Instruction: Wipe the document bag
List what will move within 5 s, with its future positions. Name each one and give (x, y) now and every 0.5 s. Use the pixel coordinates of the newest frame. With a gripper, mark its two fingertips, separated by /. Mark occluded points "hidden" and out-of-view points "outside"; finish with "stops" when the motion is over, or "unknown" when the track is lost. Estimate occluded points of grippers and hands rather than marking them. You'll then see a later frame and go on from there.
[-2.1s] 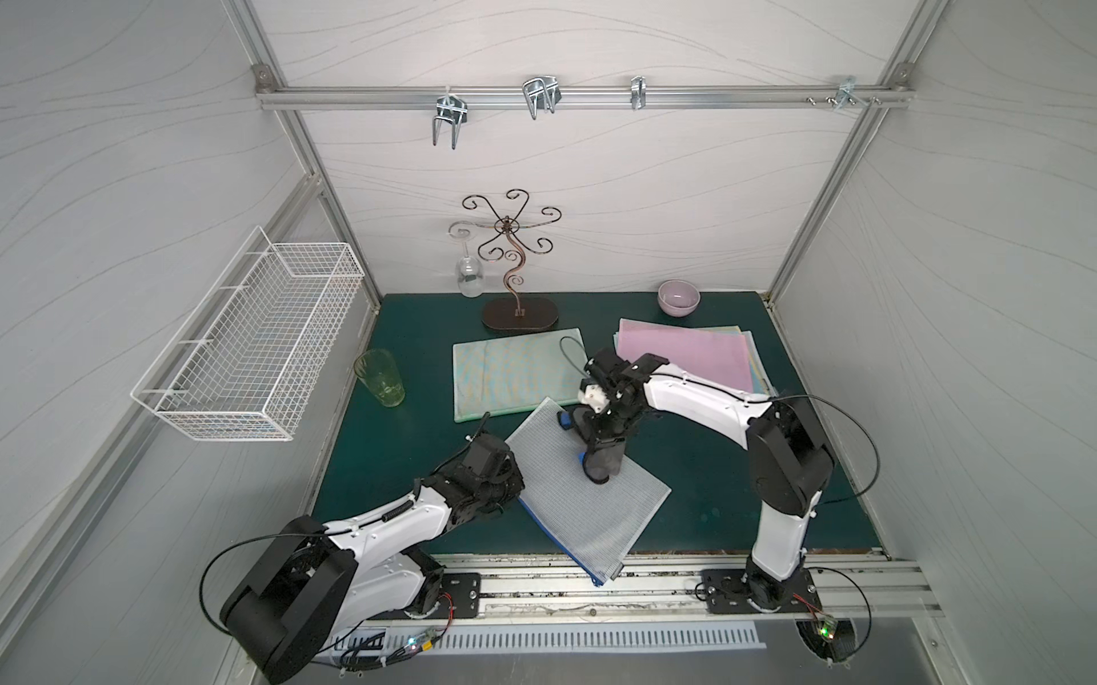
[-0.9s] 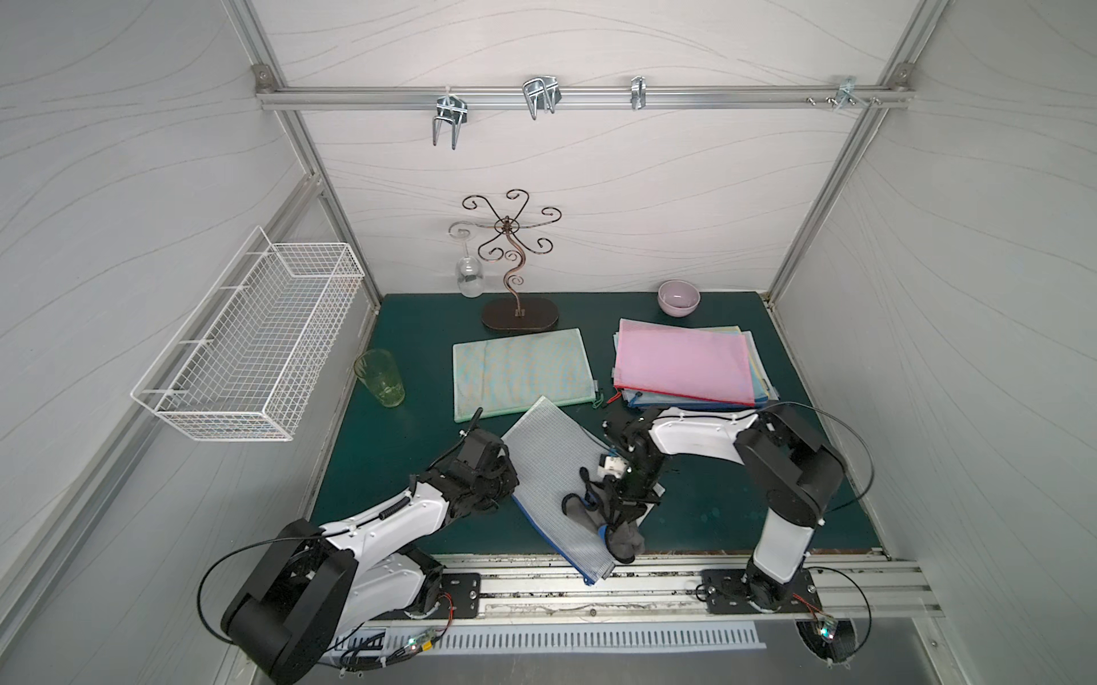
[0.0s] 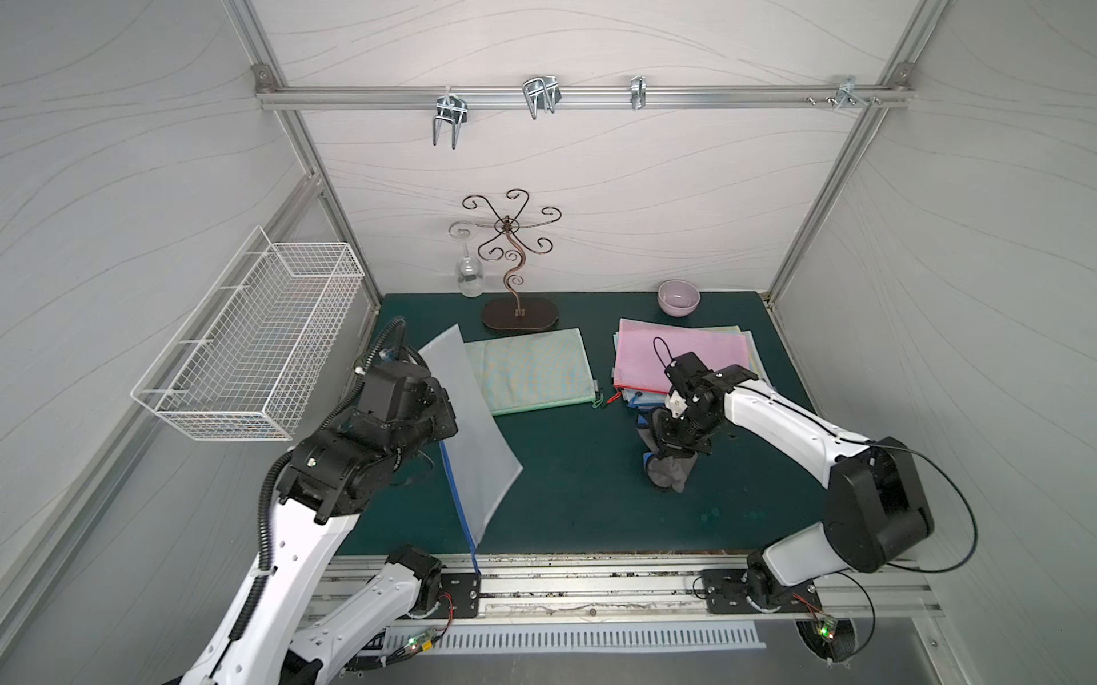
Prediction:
translucent document bag with blue zipper: (464, 438) (480, 451) (543, 493) (576, 491) (577, 488) stops
gray and blue cloth: (669, 457) (678, 450) (694, 440) (704, 430) (705, 427) (687, 427) (657, 429) (614, 433) (598, 454) (597, 478) (595, 502)
robot's left gripper: (442, 403)/(442, 403) (510, 417)/(510, 417) (606, 471)/(606, 471) (635, 500)/(635, 500) (632, 494)/(645, 505) (570, 477)/(570, 477) (540, 496)/(540, 496) (535, 496)/(535, 496) (511, 506)/(511, 506) (518, 498)/(518, 498) (518, 497)/(518, 497)
robot's right gripper: (660, 456)/(663, 456) (671, 448)/(674, 449) (690, 436)/(693, 438) (706, 429)/(708, 430) (708, 427)/(711, 428) (647, 423)/(649, 423) (559, 460)/(562, 460) (615, 425)/(618, 425) (529, 490)/(531, 490) (581, 472)/(584, 473) (584, 516)/(586, 516)

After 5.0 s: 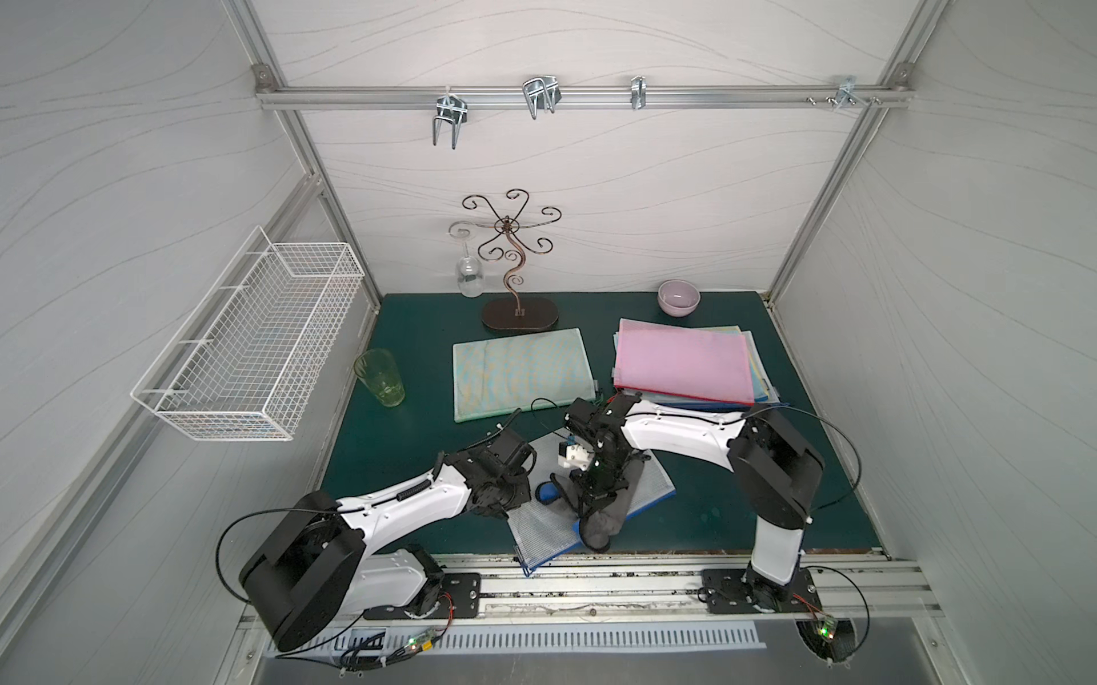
gray and blue cloth: (595, 502) (699, 485) (740, 500) (735, 497) (728, 491) (734, 490) (737, 487) (731, 484) stops
robot's left gripper: (518, 497)/(518, 497) (517, 496)/(517, 496) (515, 482)/(515, 482) (590, 453)/(594, 454) (660, 472)/(665, 474) (684, 482)/(690, 485) (686, 480)/(693, 483) (677, 456)/(691, 463) (587, 480)/(602, 482) (572, 476)/(587, 476) (569, 477)/(584, 477)
robot's right gripper: (584, 516)/(586, 516) (670, 488)/(672, 489) (687, 476)/(729, 500) (679, 466)/(720, 491) (664, 458)/(700, 486) (689, 460)/(725, 493) (710, 440)/(745, 476) (685, 432)/(712, 452) (633, 430)/(658, 438) (616, 445)/(642, 442) (603, 456)/(622, 453)

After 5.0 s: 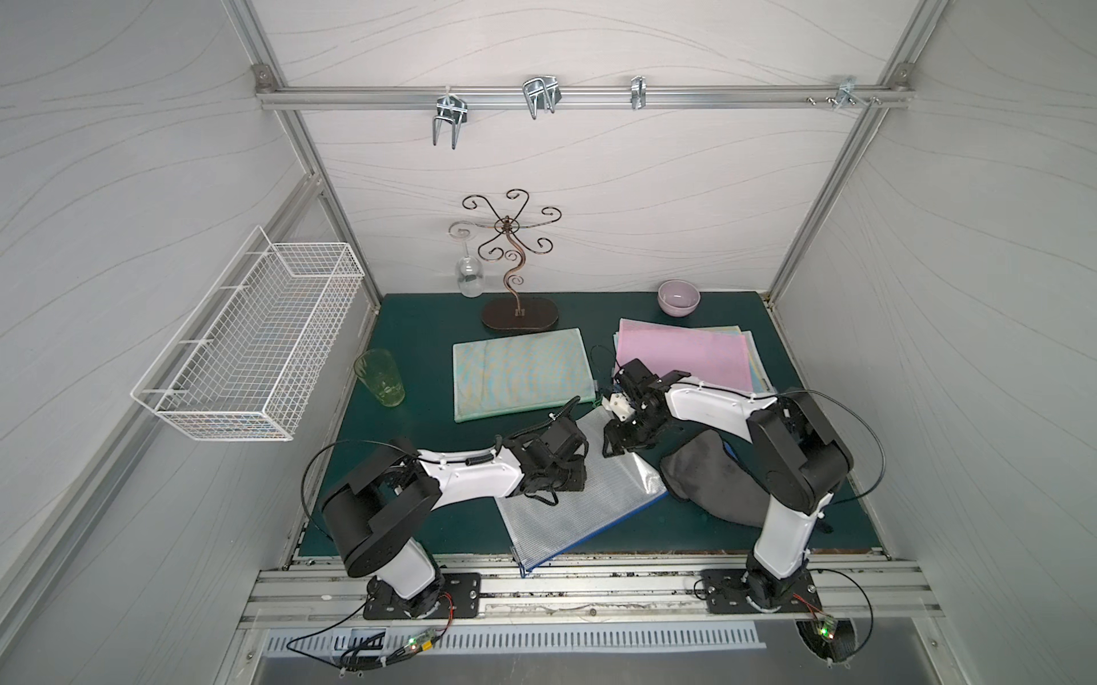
translucent document bag with blue zipper: (576, 483) (604, 435) (632, 388) (665, 367) (682, 362) stops
robot's left gripper: (569, 477)/(584, 477) (554, 481)/(568, 479) (531, 461)/(548, 459) (517, 447)/(534, 444) (517, 439)/(534, 437) (516, 437)/(533, 434) (493, 427)/(510, 420) (469, 422)/(486, 410) (476, 410)/(492, 399) stops
robot's right gripper: (603, 456)/(622, 453) (605, 451)/(606, 451) (665, 371)/(666, 371) (703, 352)/(704, 352) (730, 354)/(730, 354) (712, 358)/(748, 346) (669, 340)/(707, 335) (588, 368)/(613, 370) (575, 376)/(597, 381) (568, 384)/(578, 387) (573, 392)/(573, 393)

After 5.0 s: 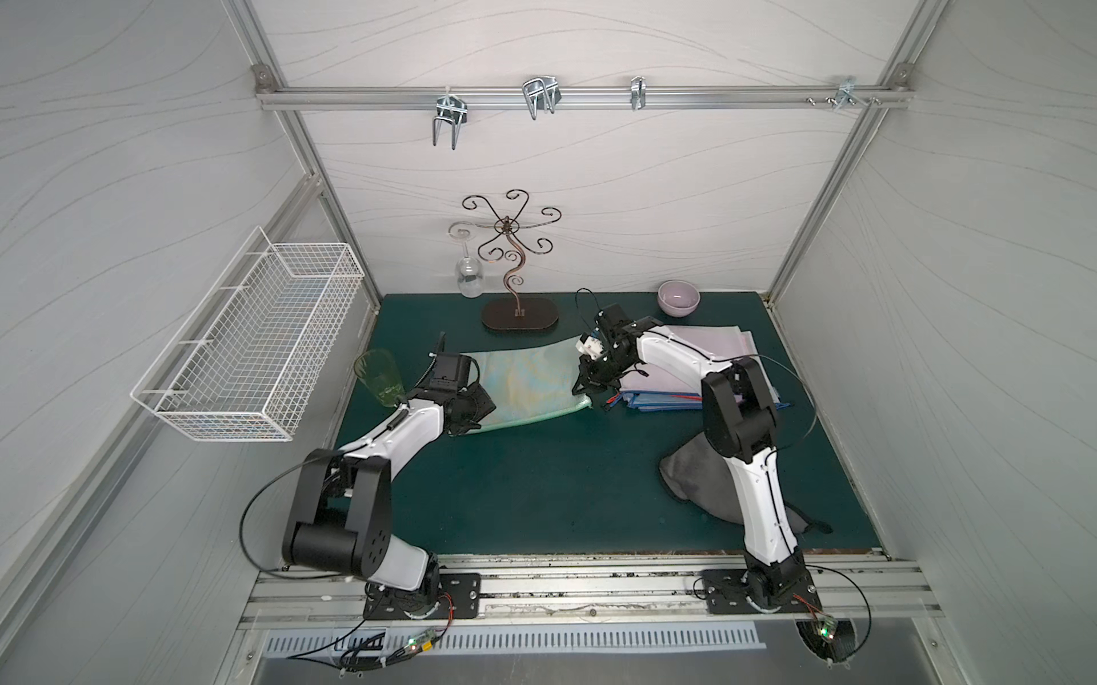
light green document bag: (521, 385) (549, 450) (558, 462) stops
gray and blue cloth: (725, 483) (725, 483) (725, 483) (725, 483) (729, 489) (695, 458) (650, 434) (615, 432) (582, 449) (570, 483) (583, 446)
robot's left gripper: (476, 415)/(491, 403) (497, 455)/(513, 446) (501, 478)/(515, 471) (501, 476)/(515, 470) (497, 479)/(511, 472) (498, 479)/(510, 473) (502, 479)/(502, 479) stops
robot's right gripper: (573, 392)/(574, 393) (615, 462)/(616, 463) (615, 466)/(637, 469) (650, 446)/(693, 452) (676, 474)/(714, 484) (685, 453)/(688, 453) (582, 434)/(585, 434) (503, 453)/(505, 453) (599, 435)/(602, 435) (543, 499)/(546, 499) (600, 444)/(603, 444)

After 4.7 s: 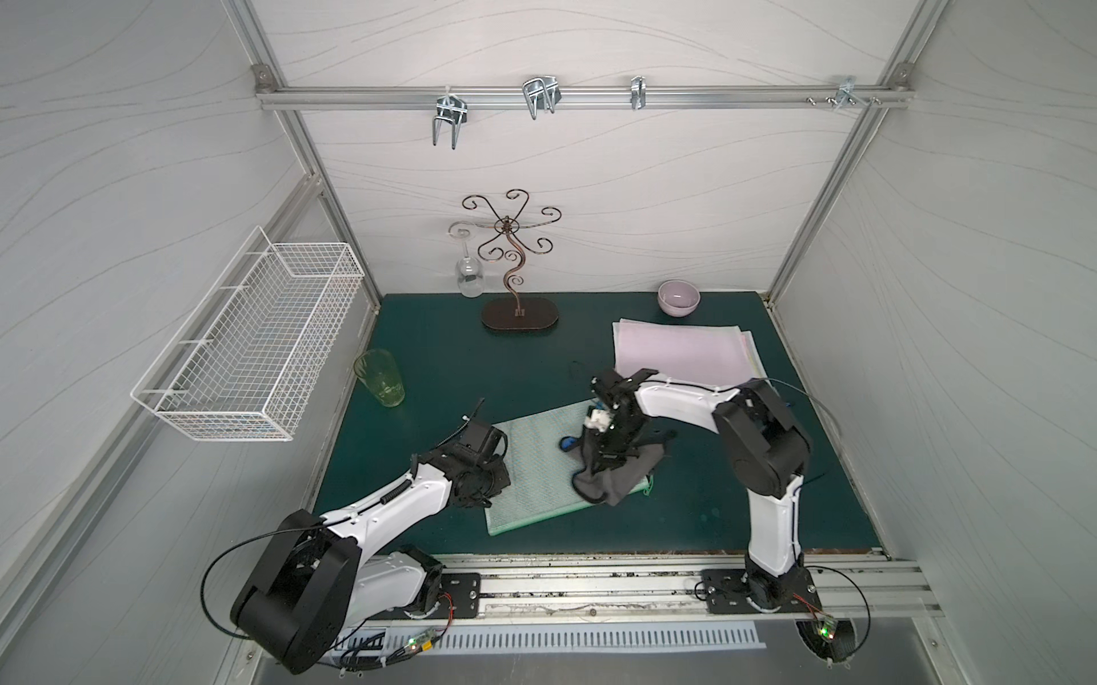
light green document bag: (560, 462) (560, 462) (560, 462) (560, 462) (560, 462) (560, 462) (559, 462) (556, 461) (534, 448) (458, 409) (501, 416)
gray and blue cloth: (614, 468) (562, 432) (591, 440) (580, 462) (598, 474) (651, 466) (652, 465) (651, 465) (654, 461) (660, 456) (672, 450)
robot's left gripper: (498, 484)/(498, 484) (498, 484)/(498, 484) (498, 484)/(498, 484) (498, 484)/(498, 484) (498, 484)/(498, 484) (493, 486)/(502, 482) (477, 499)/(493, 486) (500, 478)/(510, 467) (489, 473)/(489, 473) (424, 396)/(424, 396) (475, 394)/(475, 394)
robot's right gripper: (594, 474)/(596, 475) (543, 432)/(546, 431) (594, 425)/(597, 425) (533, 488)/(535, 488) (586, 475)/(589, 475) (633, 474)/(635, 474) (633, 474)/(636, 474) (628, 474)/(630, 475) (621, 472)/(624, 473) (634, 452)/(637, 452) (639, 454)/(642, 455)

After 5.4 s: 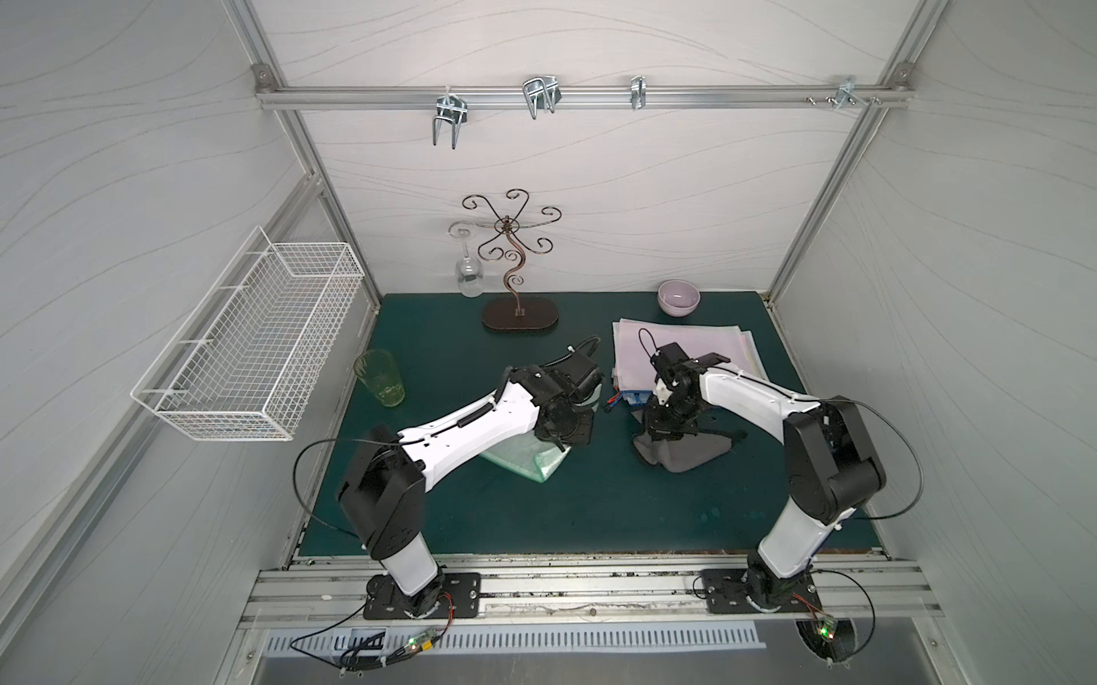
light green document bag: (533, 421) (548, 422) (543, 426) (543, 426) (545, 428) (551, 431) (557, 437) (555, 444) (555, 448) stops
gray and blue cloth: (680, 445) (684, 447) (684, 446) (661, 438) (631, 445) (626, 446) (635, 440) (639, 450) (619, 450) (565, 437) (533, 447)
robot's left gripper: (575, 436)/(575, 436) (602, 444)/(603, 444) (594, 437)/(609, 437) (527, 401)/(527, 401) (512, 415)/(512, 415) (518, 463)/(518, 463) (534, 463)/(534, 463) (514, 434)/(514, 434) (511, 466)/(511, 466) (499, 496)/(499, 496) (498, 497)/(498, 497)
robot's right gripper: (654, 440)/(656, 440) (657, 447)/(660, 448) (663, 440)/(666, 440) (644, 430)/(647, 430) (621, 444)/(623, 444) (604, 454)/(607, 454) (619, 445)/(622, 445) (623, 457)/(626, 456) (623, 471)/(625, 470) (527, 438)/(529, 437) (538, 436)/(540, 436)

